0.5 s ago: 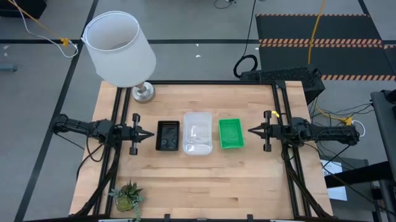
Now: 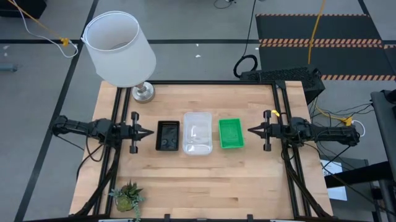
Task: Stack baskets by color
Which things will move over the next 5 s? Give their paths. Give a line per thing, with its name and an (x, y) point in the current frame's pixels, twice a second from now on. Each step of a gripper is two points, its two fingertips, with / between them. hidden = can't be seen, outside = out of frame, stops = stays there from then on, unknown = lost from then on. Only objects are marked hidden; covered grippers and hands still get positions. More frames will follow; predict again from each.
robot's right gripper: (248, 130)/(248, 130) (248, 132)/(248, 132) (248, 132)/(248, 132) (249, 137)/(249, 137) (250, 142)/(250, 142) (249, 140)/(249, 140) stops

